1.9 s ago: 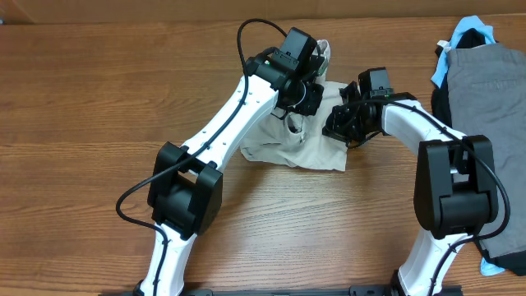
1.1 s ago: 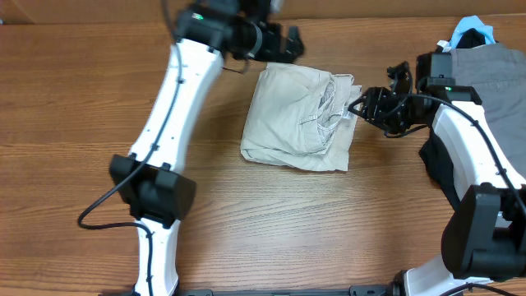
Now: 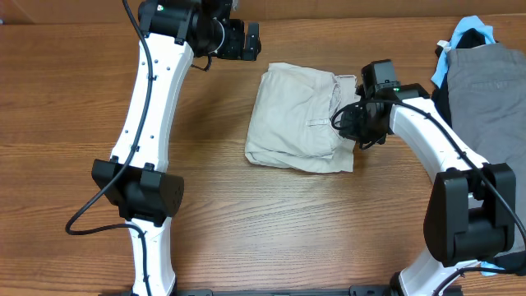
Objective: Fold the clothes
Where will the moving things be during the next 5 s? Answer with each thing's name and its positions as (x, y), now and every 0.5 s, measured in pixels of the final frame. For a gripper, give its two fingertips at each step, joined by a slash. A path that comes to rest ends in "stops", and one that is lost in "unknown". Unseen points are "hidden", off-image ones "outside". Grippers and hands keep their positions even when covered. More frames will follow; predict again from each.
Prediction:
beige shorts: (302, 118) (308, 120) (310, 120) (310, 118) (307, 114) (290, 104) (275, 100) (269, 100) (268, 102) (233, 92) (181, 76)
robot's left gripper: (219, 47)/(259, 48) (227, 48)/(267, 53) (269, 69)/(306, 87) (284, 124)/(310, 148) (258, 115)/(282, 141) (181, 81)/(209, 105) (265, 75)/(287, 105) (264, 118)/(282, 145) (264, 128)/(279, 153) (265, 129)/(265, 130) (222, 100)/(223, 100)
robot's right gripper: (347, 134)/(347, 134) (353, 143)/(353, 143) (366, 99)/(395, 117) (390, 91)/(420, 111) stops

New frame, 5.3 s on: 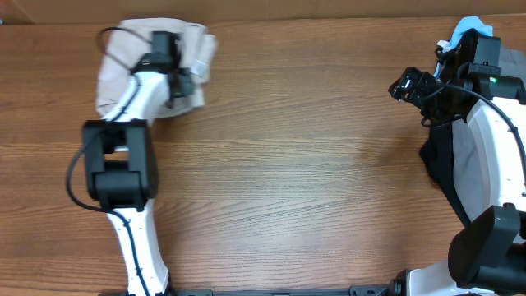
beige shorts: (153, 67) (126, 66) (109, 66) (101, 66) (100, 67) (100, 67) (100, 67) (99, 67) (94, 67) stops
robot's left gripper: (170, 89)/(172, 88) (135, 82)/(137, 82) (105, 91)/(141, 88) (79, 38)/(125, 35) (137, 30)/(176, 40) (163, 71)/(193, 82) (157, 65)/(188, 75) (151, 60)/(182, 69) (140, 60)/(172, 68) (142, 63)/(175, 71) (146, 1)/(187, 16)
robot's right gripper: (390, 90)/(421, 110) (390, 90)/(421, 110) (390, 90)/(421, 109) (394, 79)/(428, 97) (397, 81)/(431, 100) (396, 83)/(431, 102) (396, 84)/(431, 103) (396, 84)/(431, 103) (396, 84)/(431, 103) (401, 80)/(437, 97) (428, 85)/(476, 100)

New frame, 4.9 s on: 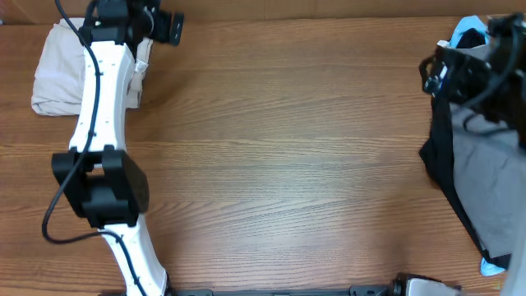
robot's left gripper: (141, 5)/(181, 19) (149, 9)/(188, 23) (149, 9)/(188, 23) (149, 9)/(188, 23) (149, 9)/(188, 23) (149, 9)/(188, 23) (149, 9)/(188, 23) (149, 9)/(188, 23) (149, 9)/(188, 23) (151, 9)/(193, 24) outside/(136, 14)
robot's right gripper: (424, 71)/(470, 86) (425, 136)/(475, 152) (407, 98)/(458, 100) (386, 139)/(432, 132) (372, 165)/(413, 158) (372, 170)/(412, 166) stops

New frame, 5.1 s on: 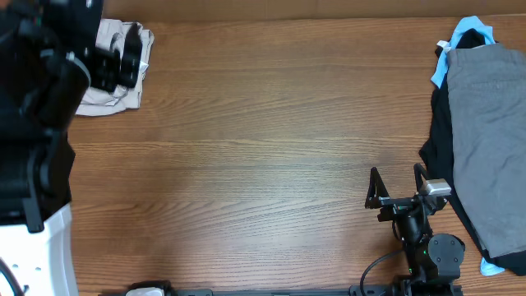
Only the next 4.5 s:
robot's left gripper: (62, 9)/(134, 32) (130, 87)/(183, 109) (146, 152)/(194, 167) (157, 168)/(201, 183) stops

